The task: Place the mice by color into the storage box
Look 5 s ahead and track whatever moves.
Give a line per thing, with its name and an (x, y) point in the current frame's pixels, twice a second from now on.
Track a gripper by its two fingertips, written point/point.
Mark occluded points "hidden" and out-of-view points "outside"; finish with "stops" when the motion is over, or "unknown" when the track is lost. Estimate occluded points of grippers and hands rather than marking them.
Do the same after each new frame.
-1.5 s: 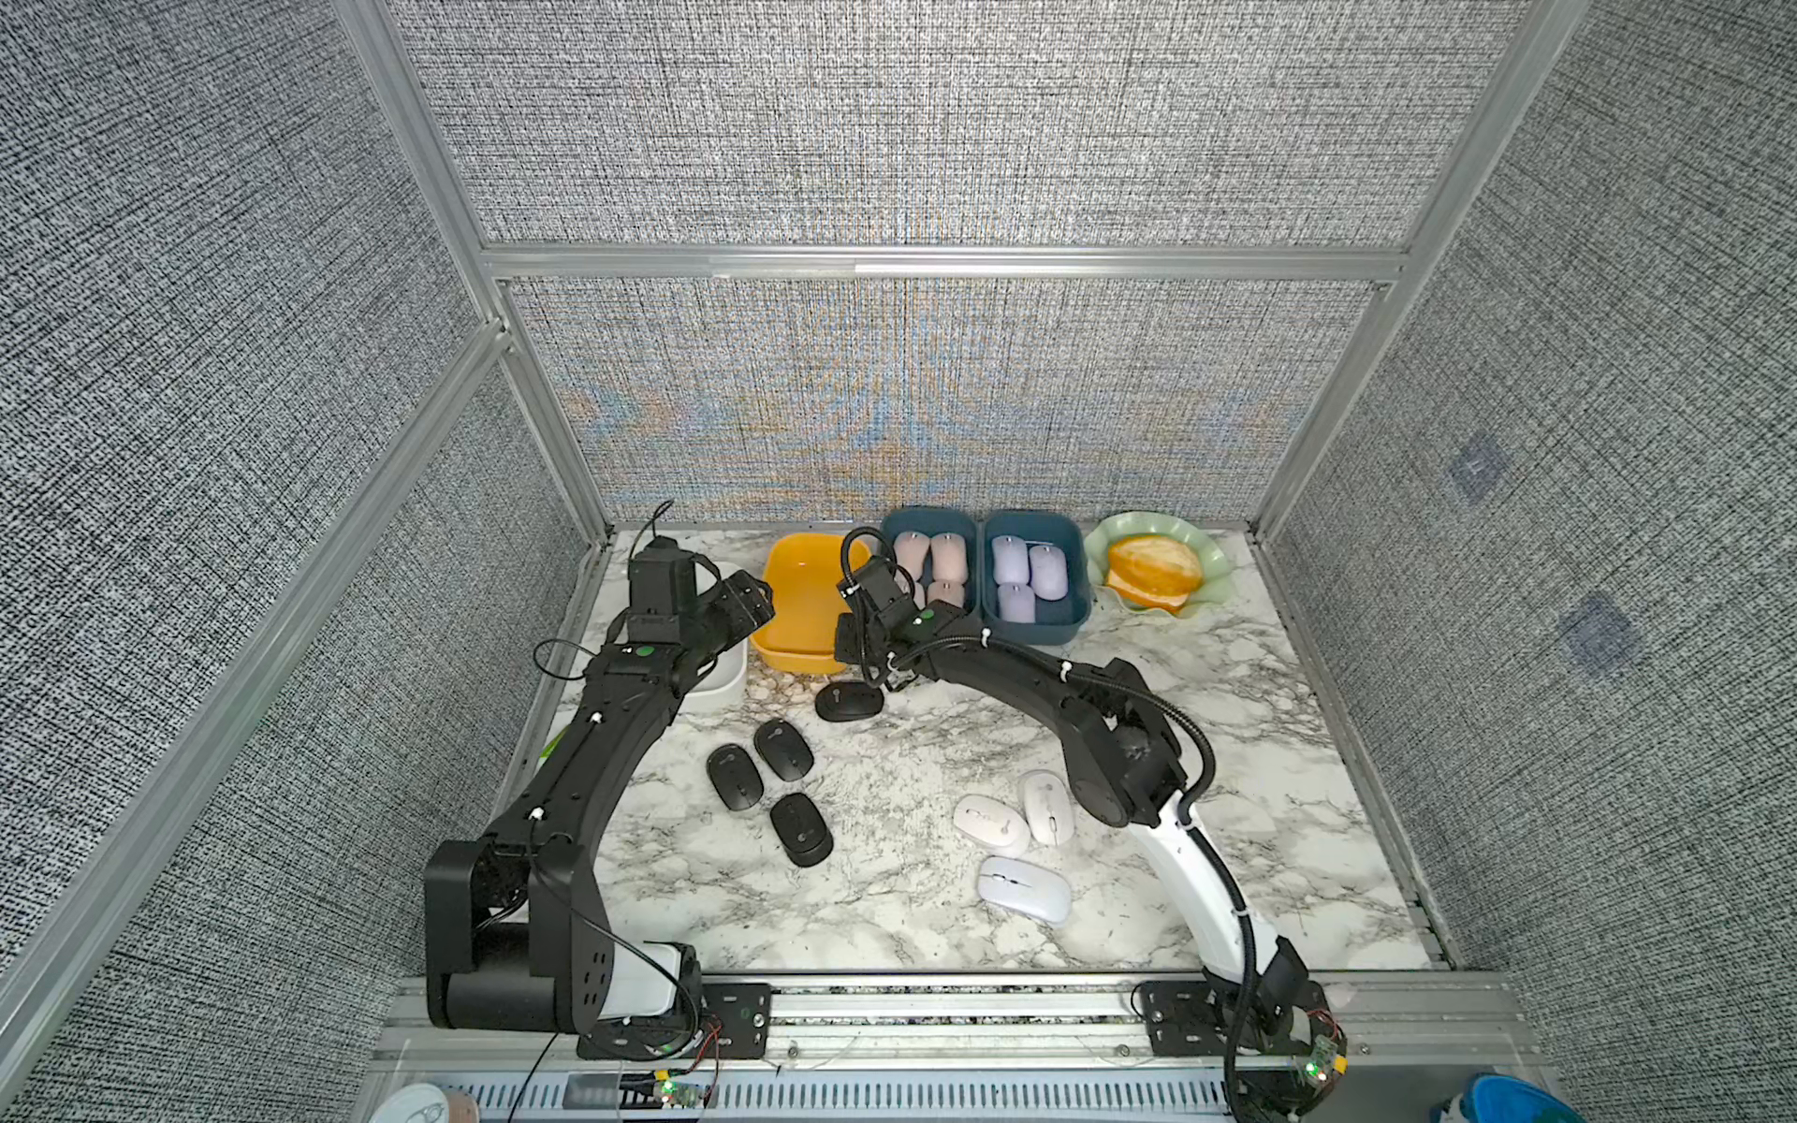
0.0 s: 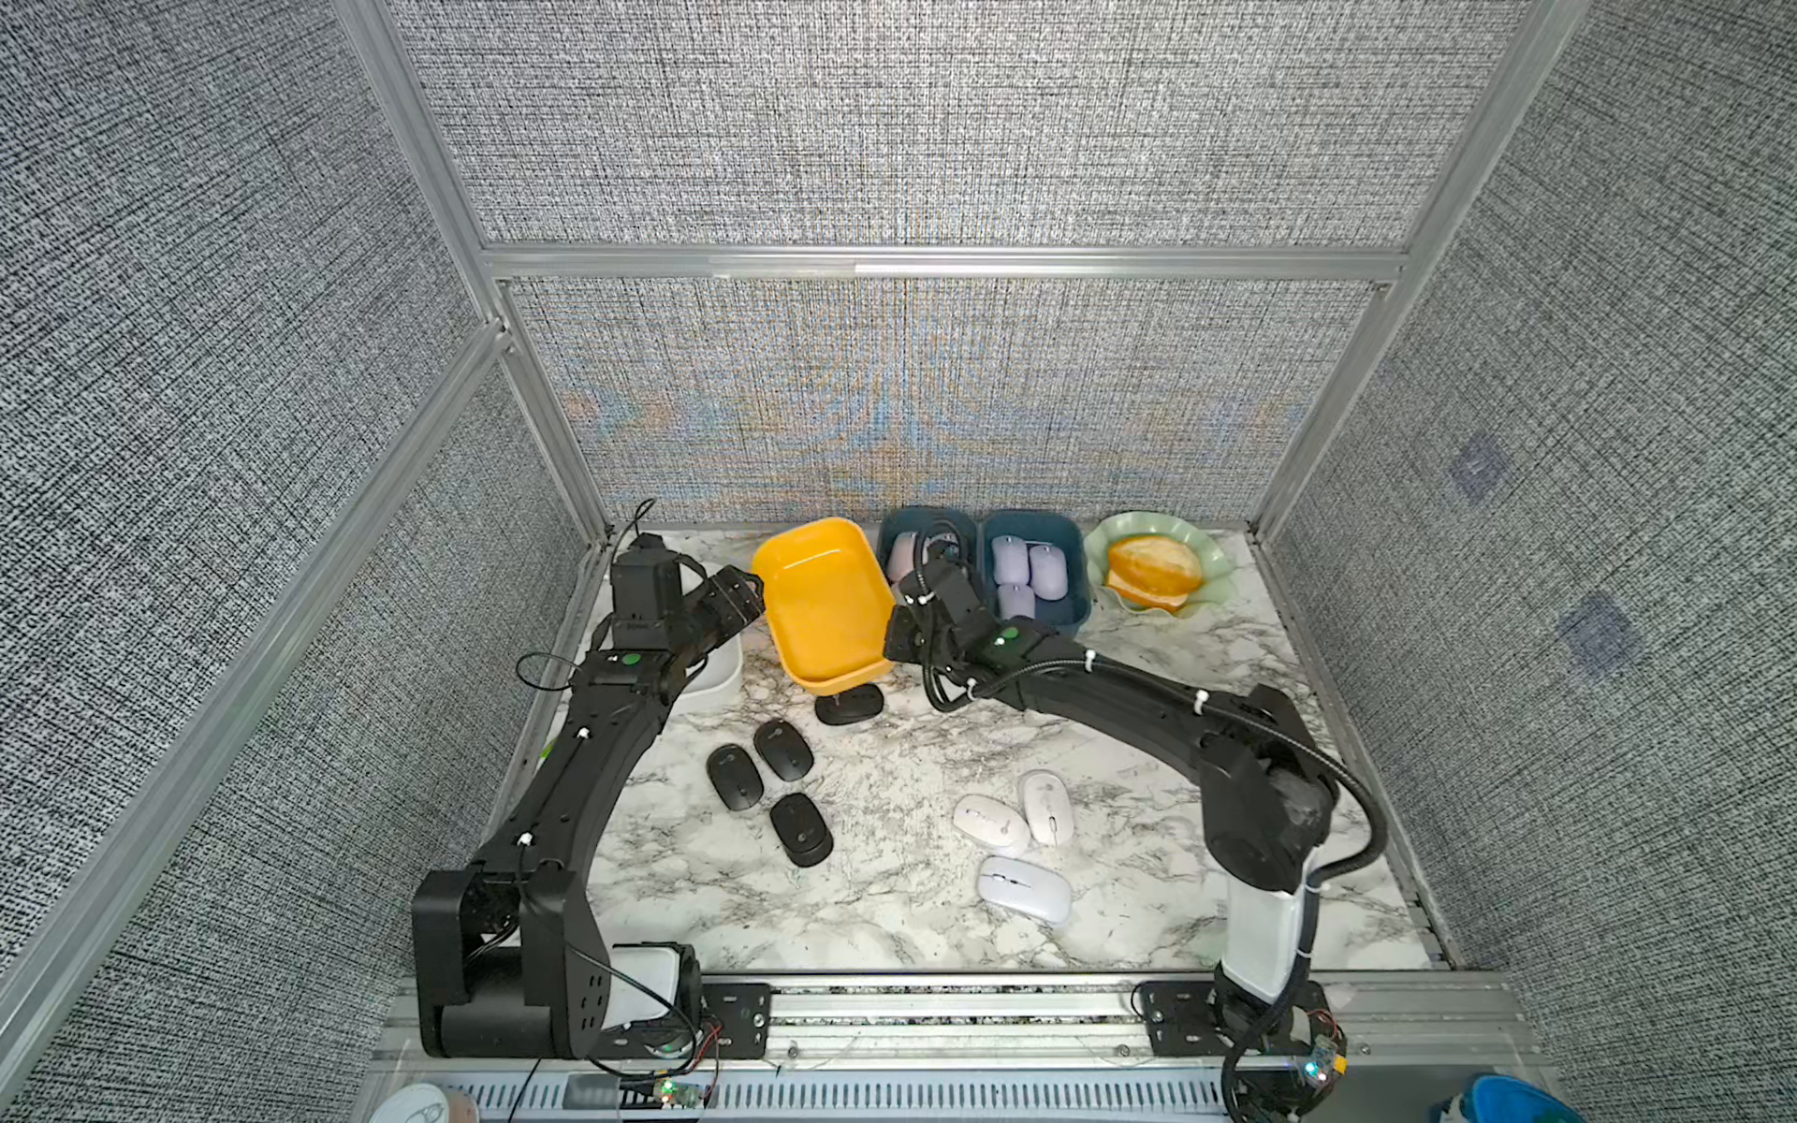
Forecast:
yellow tray: (826, 604) (860, 645) (895, 686) (914, 715) stops
robot's left gripper: (719, 613)/(759, 581) (732, 619)/(768, 587) (741, 619)/(777, 588) (741, 619)/(778, 588) (744, 621)/(781, 590) (747, 622)/(785, 592) (820, 633)/(860, 611) stops
robot's right gripper: (897, 625)/(901, 626) (1003, 704)/(1007, 705) (1010, 743)/(1014, 744) (975, 757)/(979, 758) (949, 770)/(983, 780) (980, 749)/(1036, 756) (1048, 753)/(1108, 754) (1025, 800)/(1084, 792) (980, 847)/(1035, 815) (977, 829)/(1027, 799) (1005, 831)/(1045, 812)

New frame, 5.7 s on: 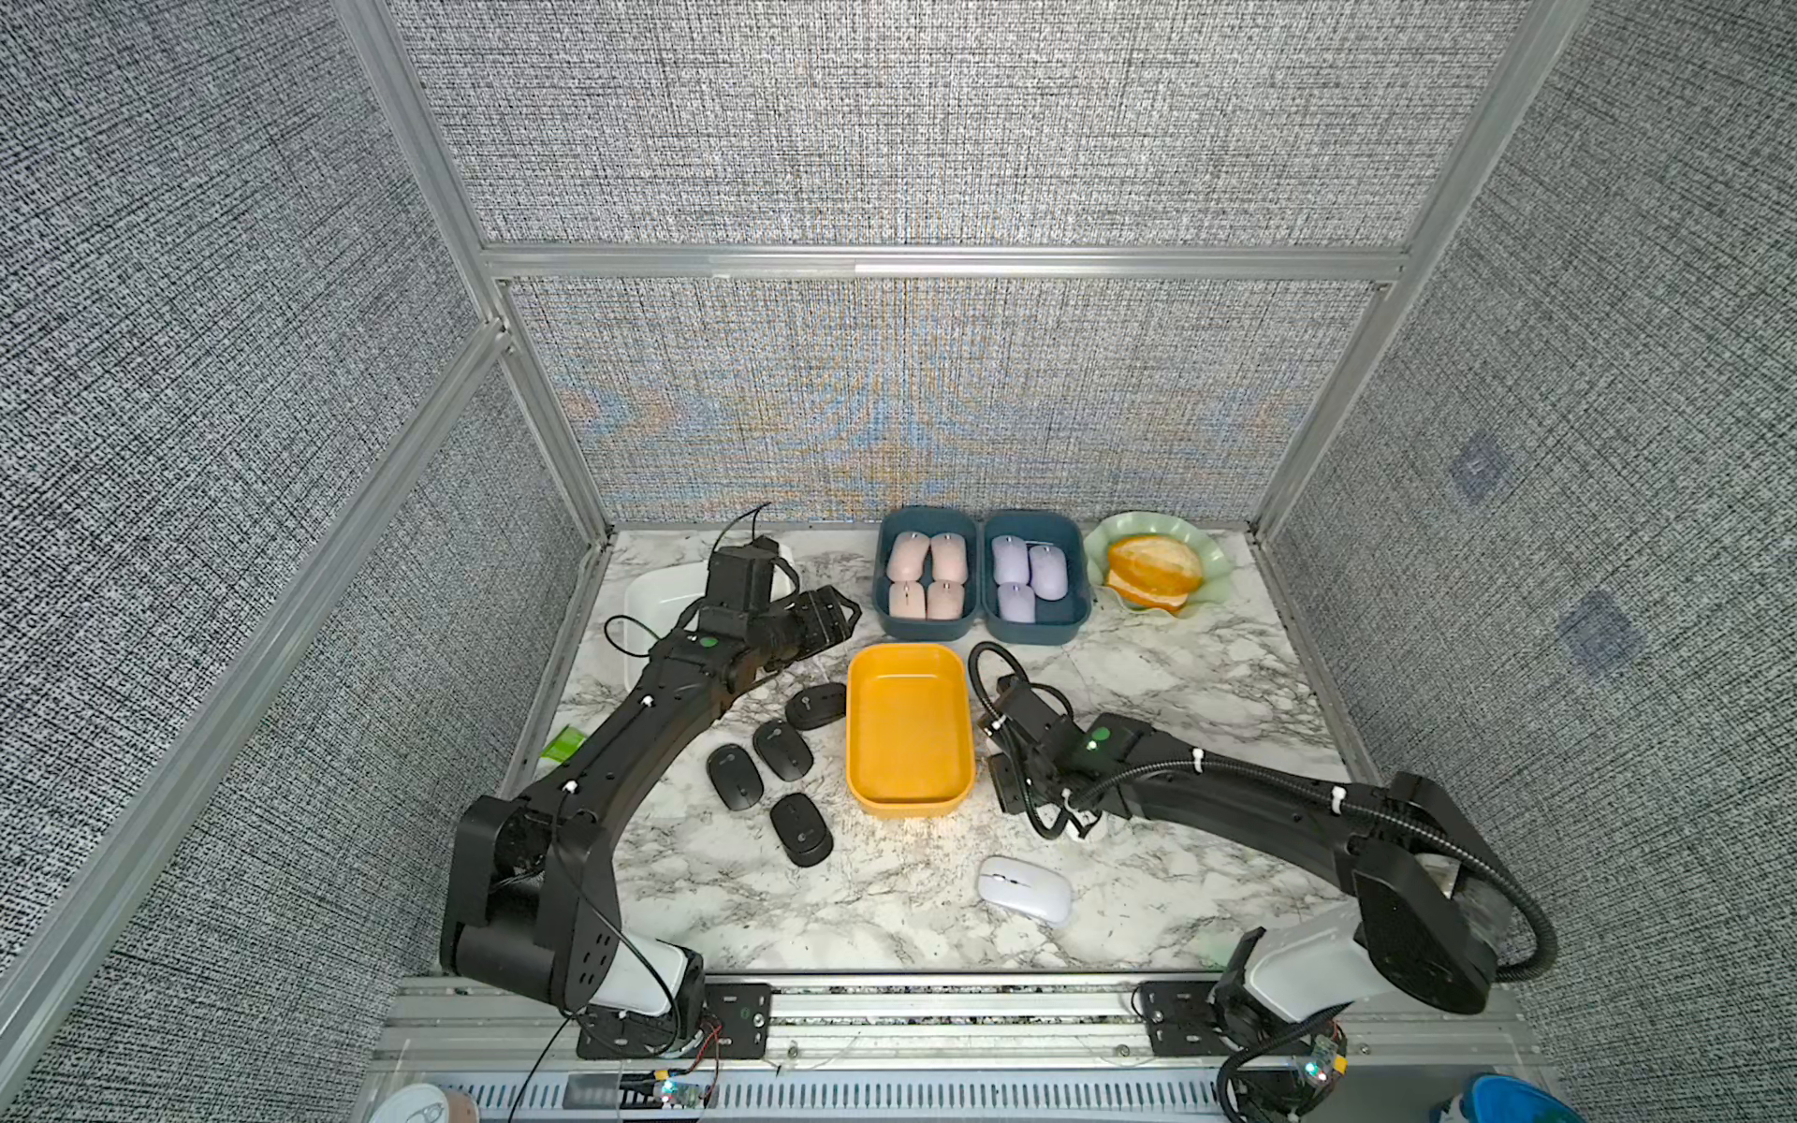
robot's left gripper: (816, 631)/(859, 610) (765, 617)/(810, 594) (729, 622)/(773, 593) (741, 629)/(782, 599) (750, 625)/(789, 595) (763, 629)/(800, 599) (764, 629)/(801, 599) (766, 628)/(802, 598) (769, 631)/(805, 601) (803, 636)/(839, 609) (808, 635)/(845, 609)
robot's right gripper: (999, 779)/(1040, 766) (913, 714)/(954, 701) (875, 710)/(914, 706) (866, 696)/(911, 697) (863, 679)/(910, 679) (912, 694)/(961, 688) (912, 692)/(961, 685) (919, 693)/(970, 684) (957, 713)/(1011, 702) (1020, 848)/(1069, 827) (1005, 912)/(1064, 869)

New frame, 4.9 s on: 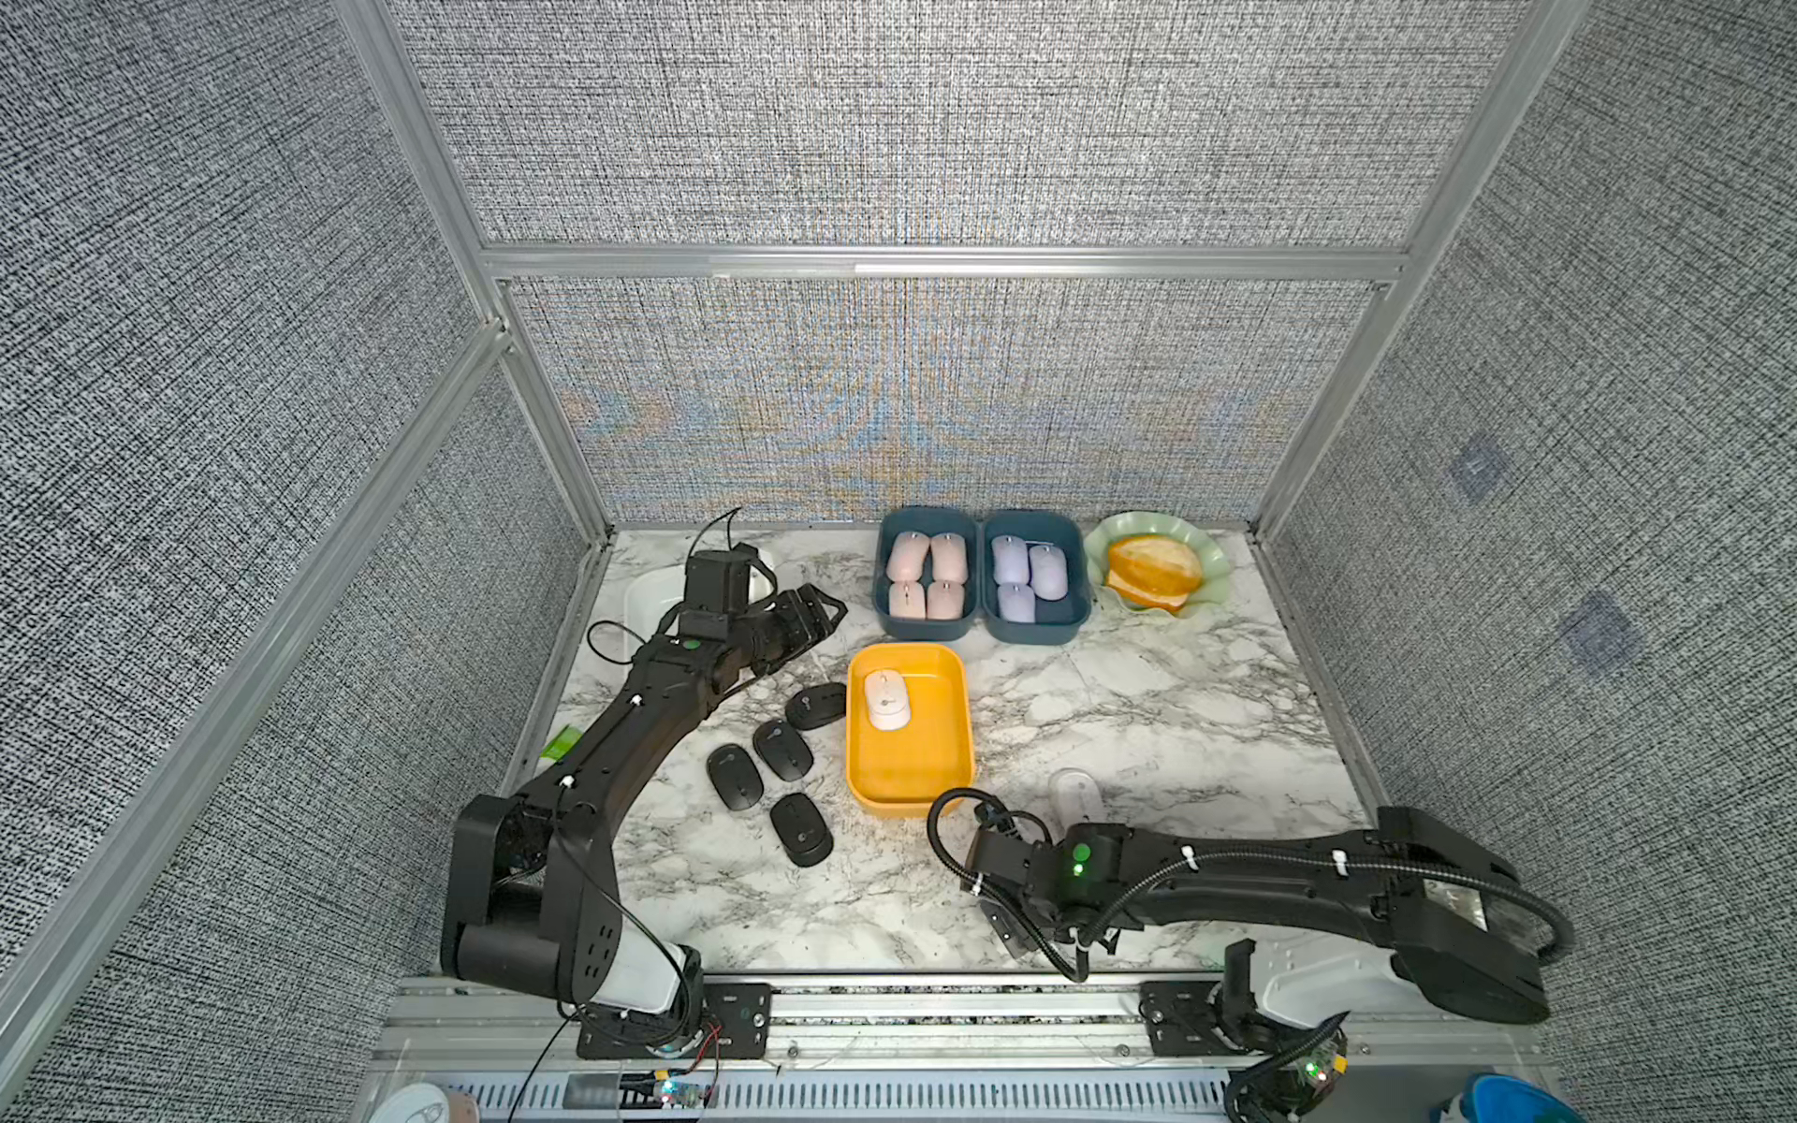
white mouse: hidden hidden hidden (1028, 873) hidden hidden (924, 710) stops
robot's left gripper: (807, 634)/(845, 608) (808, 635)/(846, 610) (809, 635)/(846, 610) (806, 634)/(844, 609) (789, 622)/(830, 598) (772, 617)/(815, 592) (757, 615)/(800, 589) (758, 621)/(799, 594) (760, 621)/(800, 594) (803, 634)/(839, 608) (882, 656)/(922, 640)
robot's right gripper: (1005, 915)/(1060, 873) (1003, 876)/(1054, 851) (994, 877)/(1036, 858) (994, 857)/(1033, 841) (996, 813)/(1037, 799) (937, 731)/(978, 719) (909, 685)/(949, 679) (913, 695)/(954, 690) (907, 686)/(950, 681) (995, 725)/(1048, 719) (1094, 808)/(1160, 820)

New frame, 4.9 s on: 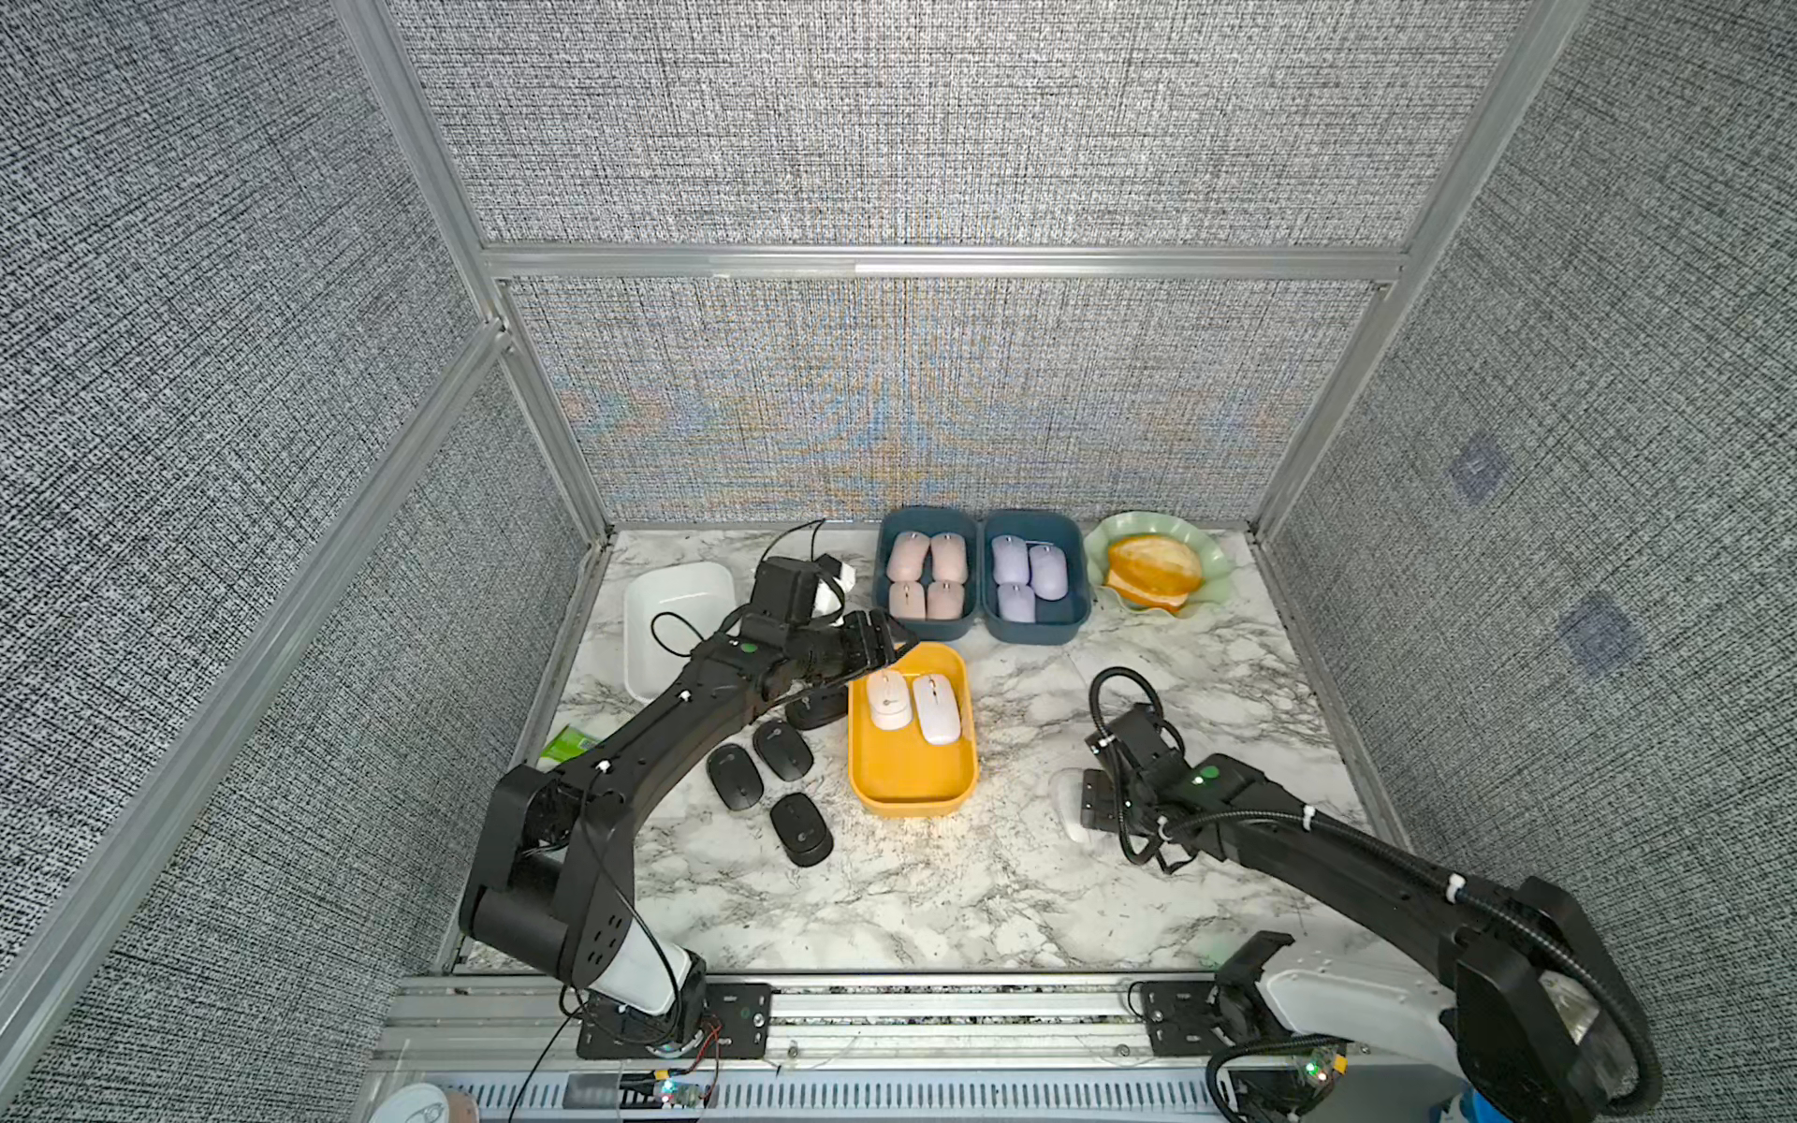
white mouse: (1081, 806) (1081, 806) hidden (1030, 780) (1030, 780) (1030, 780) hidden hidden hidden hidden (904, 758)
robot's left gripper: (877, 656)/(916, 639) (876, 651)/(917, 637) (871, 648)/(914, 635) (864, 646)/(908, 633) (863, 643)/(907, 630) (863, 642)/(907, 629) (863, 644)/(907, 631) (858, 647)/(903, 635) (827, 628)/(873, 613) (747, 621)/(797, 597) (745, 616)/(794, 590)
robot's right gripper: (1092, 801)/(1158, 809) (1070, 825)/(1132, 840) (1004, 811)/(1060, 823) (993, 737)/(1048, 747) (979, 739)/(1033, 739) (998, 814)/(1052, 813) (989, 832)/(1046, 813) (994, 822)/(1031, 805) (992, 770)/(1034, 757) (919, 736)/(959, 721) (886, 751)/(926, 744)

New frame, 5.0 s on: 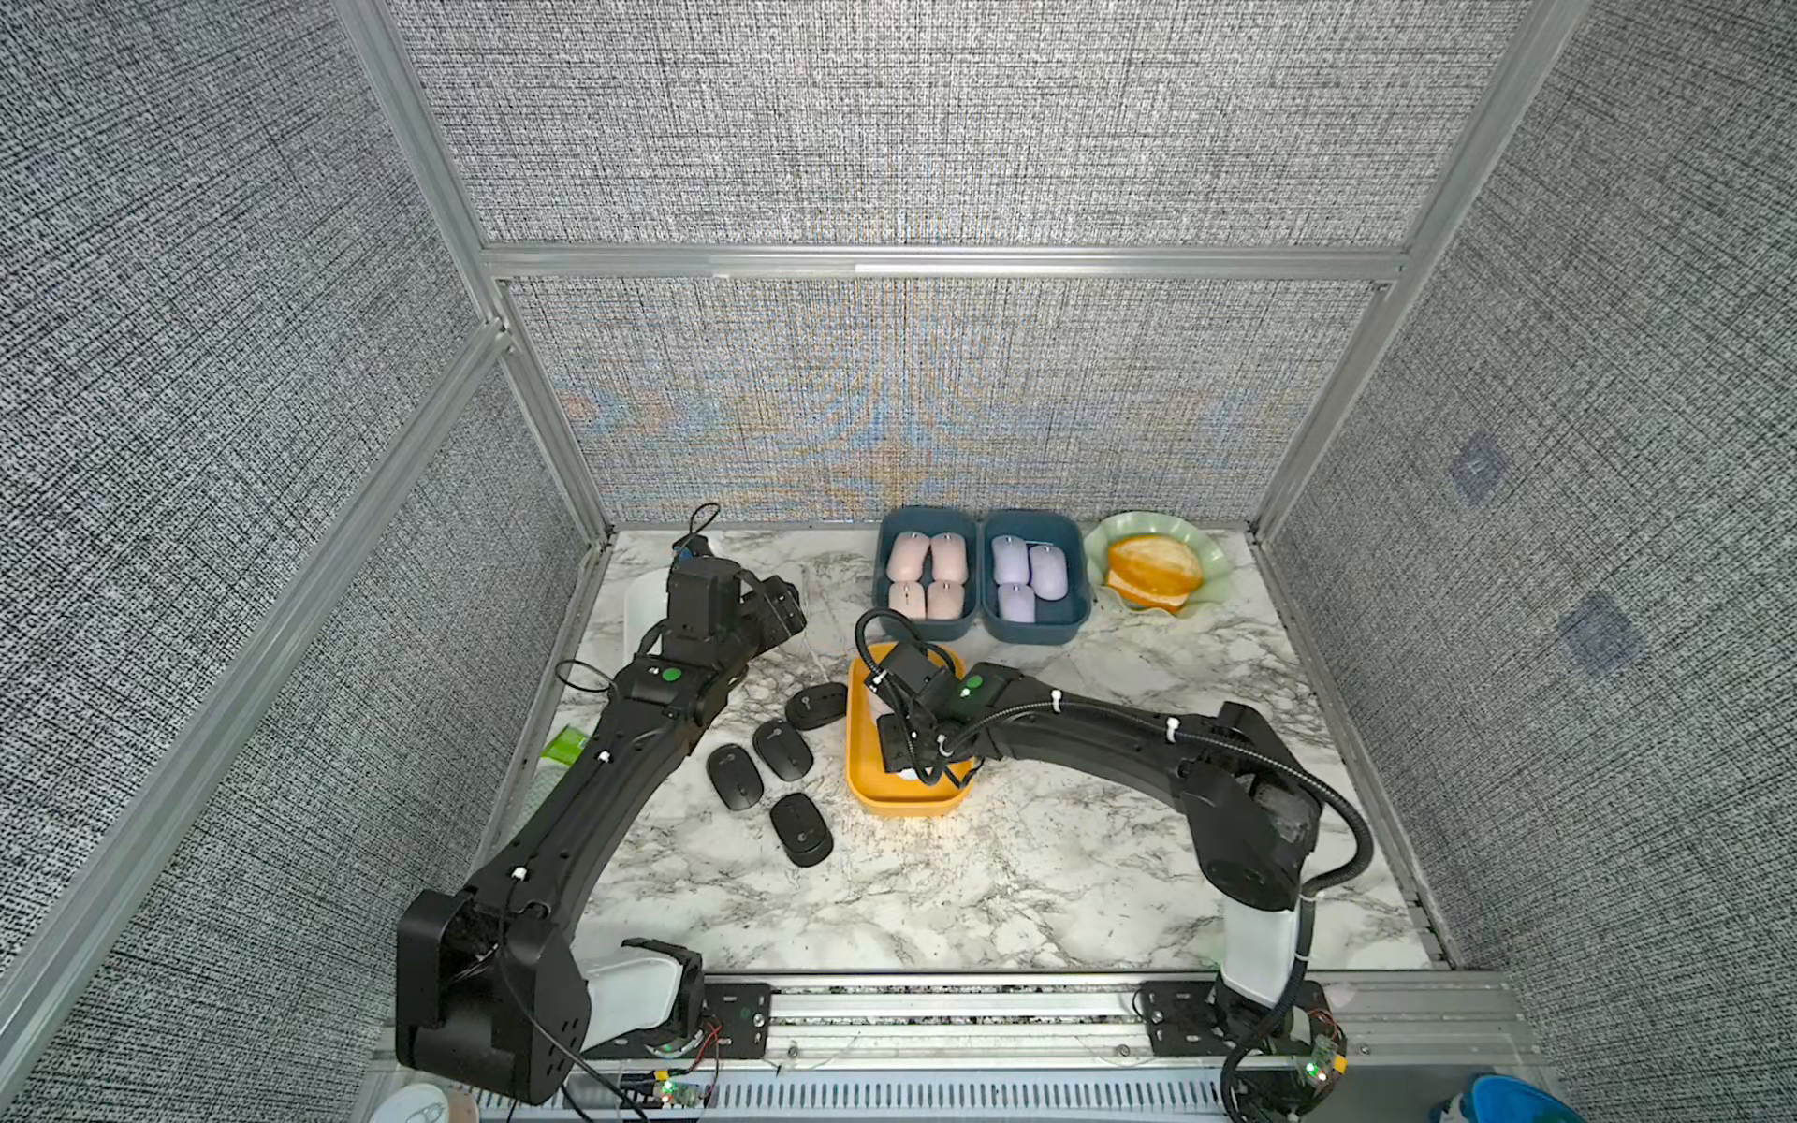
yellow tray: (910, 727) (910, 727) (910, 727) (910, 727) (908, 727) (907, 727) (913, 727) (945, 724) (1008, 722) (1053, 713) (1056, 710)
white mouse: (887, 699) hidden hidden (887, 699) (887, 699) (887, 699) (889, 699) (915, 696) (977, 693) (1016, 685) (1019, 682)
white mouse: hidden hidden hidden hidden hidden hidden (936, 706) (963, 705) (1025, 702) (1064, 696) (1064, 691)
white mouse: (904, 758) (890, 766) (884, 766) (882, 764) (878, 762) (876, 761) (883, 762) (915, 760) (977, 755) (1019, 747) (1025, 744)
robot's left gripper: (745, 616)/(794, 590) (759, 619)/(806, 594) (763, 621)/(810, 596) (767, 622)/(813, 597) (770, 622)/(816, 598) (780, 628)/(825, 604) (782, 630)/(827, 606) (783, 629)/(828, 606) (784, 630)/(828, 606) (783, 631)/(828, 607) (760, 620)/(808, 597)
robot's right gripper: (886, 751)/(927, 744) (872, 764)/(912, 763) (857, 758)/(902, 760) (860, 772)/(905, 773) (849, 757)/(892, 759) (950, 748)/(980, 745) (972, 753)/(984, 752) (1000, 749)/(1003, 749) (1073, 750)/(1076, 750) (1113, 742)/(1116, 742) (1110, 729)/(1130, 727)

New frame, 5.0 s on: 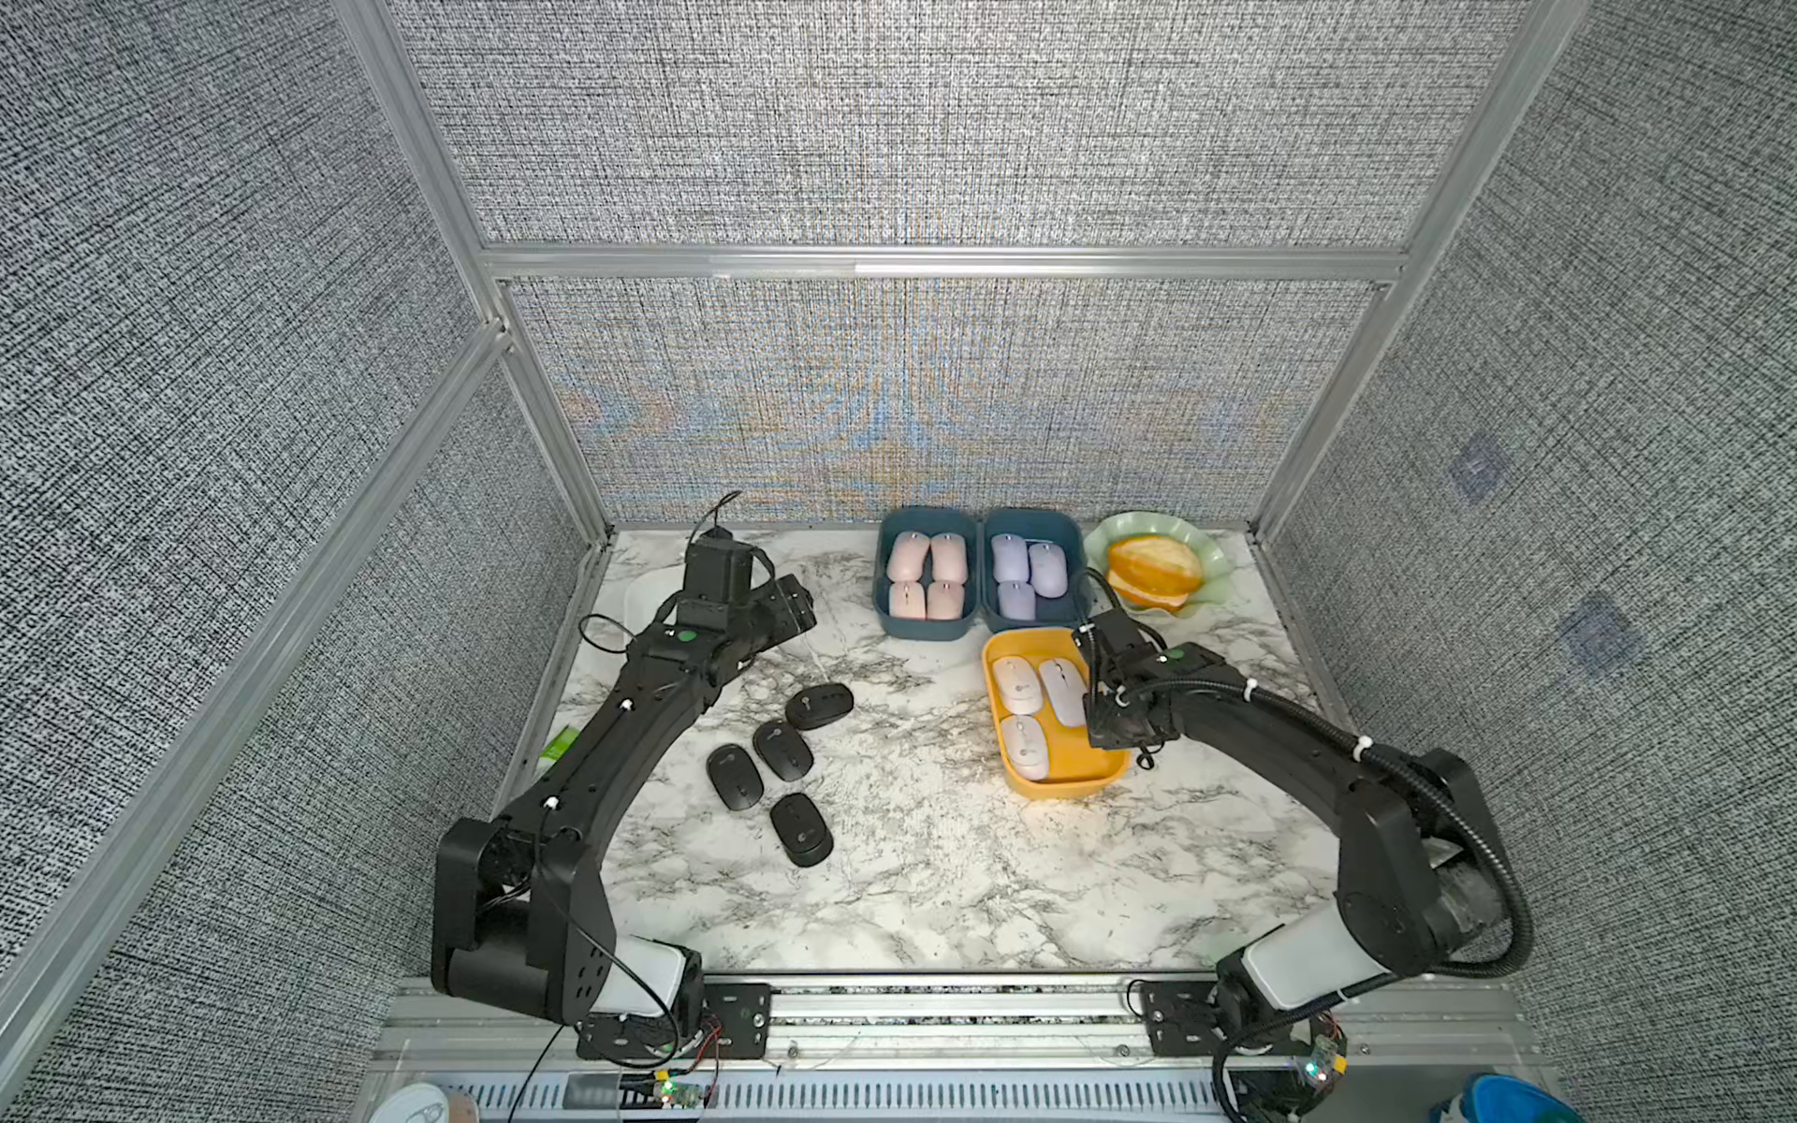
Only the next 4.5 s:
white tray: (682, 629) (682, 629) (682, 629) (698, 625) (776, 604) (854, 584) (913, 701) (943, 699) stops
robot's left gripper: (761, 620)/(808, 597) (631, 638)/(685, 604) (598, 661)/(640, 636) (628, 661)/(635, 657) (647, 627)/(651, 625) (797, 615)/(801, 614) (862, 728)/(866, 727) (888, 721)/(893, 720) (877, 722)/(887, 721) (846, 655)/(890, 652)
robot's right gripper: (1110, 729)/(1130, 727) (1084, 713)/(1124, 711) (1062, 721)/(1105, 717) (1058, 727)/(1099, 722) (1054, 723)/(1095, 718) (1054, 710)/(1097, 706) (1053, 699)/(1097, 697) (1056, 702)/(1100, 700) (1052, 708)/(1097, 704) (994, 723)/(1037, 712)

